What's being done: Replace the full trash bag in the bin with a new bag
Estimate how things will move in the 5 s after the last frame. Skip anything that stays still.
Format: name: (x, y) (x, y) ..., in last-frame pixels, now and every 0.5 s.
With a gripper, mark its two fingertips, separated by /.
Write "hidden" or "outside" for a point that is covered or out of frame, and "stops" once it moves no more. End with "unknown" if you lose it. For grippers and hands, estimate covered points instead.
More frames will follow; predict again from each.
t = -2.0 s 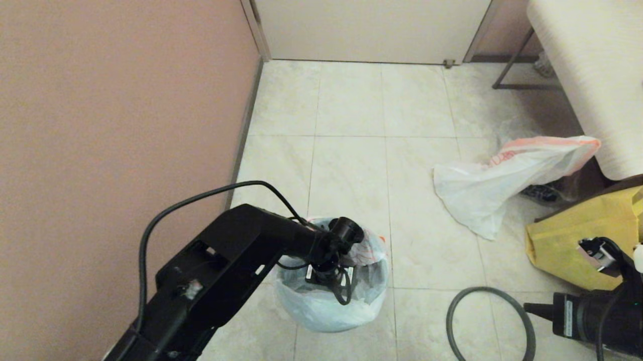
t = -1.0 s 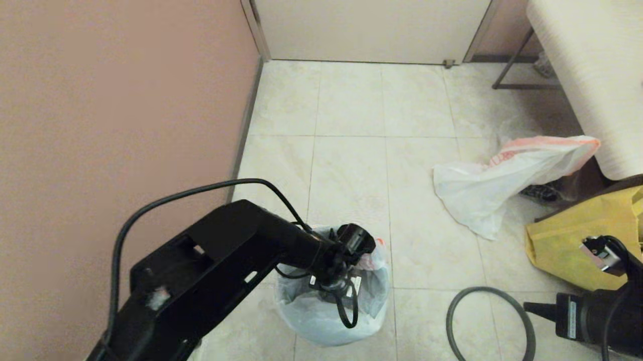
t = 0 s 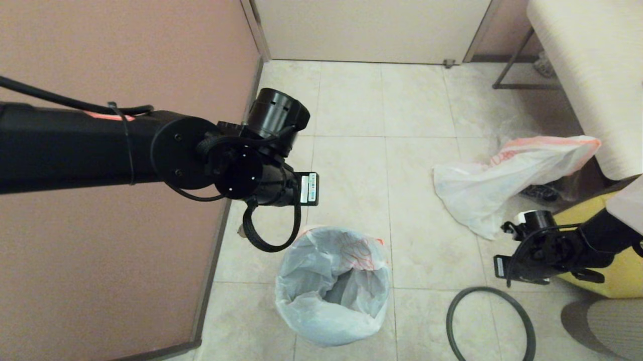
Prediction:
gray bin retaining ring: (490, 330) (490, 330) (490, 330) (490, 330) (490, 330) (490, 330) (486, 326) (481, 320) (487, 284) (503, 229) (497, 169)
robot's left gripper: (300, 194)/(301, 194) (299, 192)/(300, 192) (309, 209)/(310, 209) (319, 221)/(320, 221) (321, 223)/(321, 223) (321, 222)/(322, 222) (319, 216)/(320, 216) (314, 206)/(315, 206) (312, 206)/(313, 206) (322, 213)/(323, 213) (314, 206)/(316, 206)
robot's right gripper: (503, 275)/(504, 275) (502, 289)/(503, 289) (539, 317)/(539, 317) (538, 318)/(538, 317) (527, 314)/(542, 312) (517, 314)/(540, 309) (518, 313)/(530, 309) (521, 312)/(522, 312) (535, 286)/(536, 286) (560, 237)/(561, 238) (561, 182)/(562, 182)

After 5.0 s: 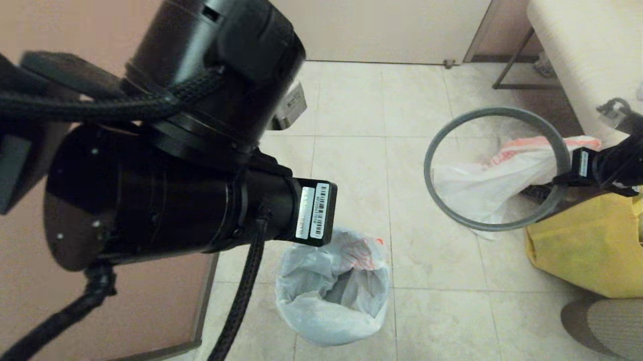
gray bin retaining ring: (497, 169) (442, 211) (387, 252) (335, 290) (332, 285) (330, 280) (331, 283) stops
robot's left gripper: (314, 206)/(316, 206) (286, 181)/(287, 182) (284, 180)/(285, 180) (293, 189)/(295, 189) (296, 191)/(298, 191) stops
robot's right gripper: (561, 182)/(562, 182) (482, 197)/(483, 198) (415, 241)/(416, 241) (390, 271)/(391, 271) (374, 269)/(375, 268) (383, 261)/(384, 261) (386, 261)/(387, 260) (387, 269)/(388, 269) (387, 270)/(388, 270) (386, 269)/(387, 269) (375, 265)/(401, 258)

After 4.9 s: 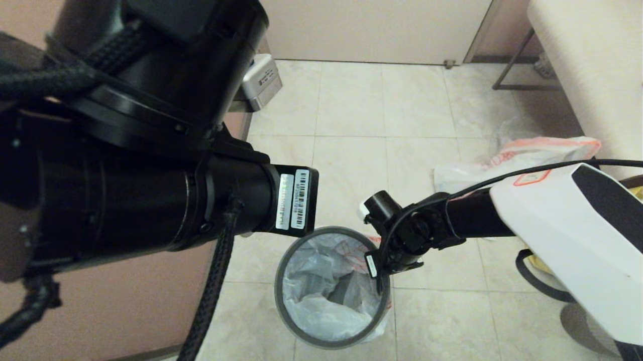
robot's left gripper: (298, 192)/(300, 193) (300, 204)/(301, 205) (306, 238)/(307, 238) (311, 277)/(312, 278) (300, 293)/(300, 293) (300, 297)/(300, 298) (299, 303)/(300, 303) (299, 306)/(299, 306) (308, 282)/(308, 283) (293, 243)/(293, 243) (167, 288)/(168, 289)
robot's right gripper: (376, 268)/(396, 262) (386, 275)/(418, 269) (404, 281)/(405, 280) (395, 288)/(395, 287) (383, 285)/(384, 284) (371, 289)/(371, 289) (374, 288)/(374, 288) (375, 286)/(376, 286) (391, 269)/(392, 269) (454, 274)/(454, 274) (560, 346)/(560, 345)

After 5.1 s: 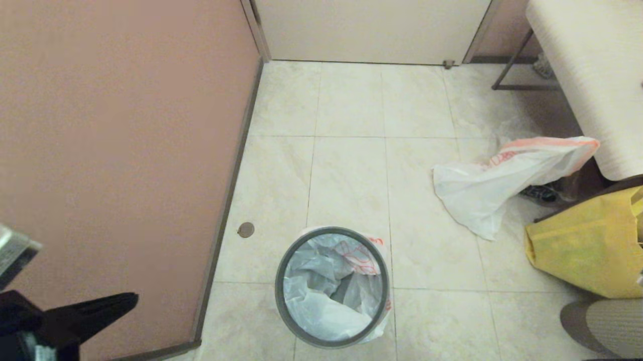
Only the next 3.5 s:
robot's left gripper: (133, 296)/(134, 297) (12, 304)/(14, 304) outside outside outside stops
robot's right gripper: (585, 359)/(586, 359) outside outside outside outside stops

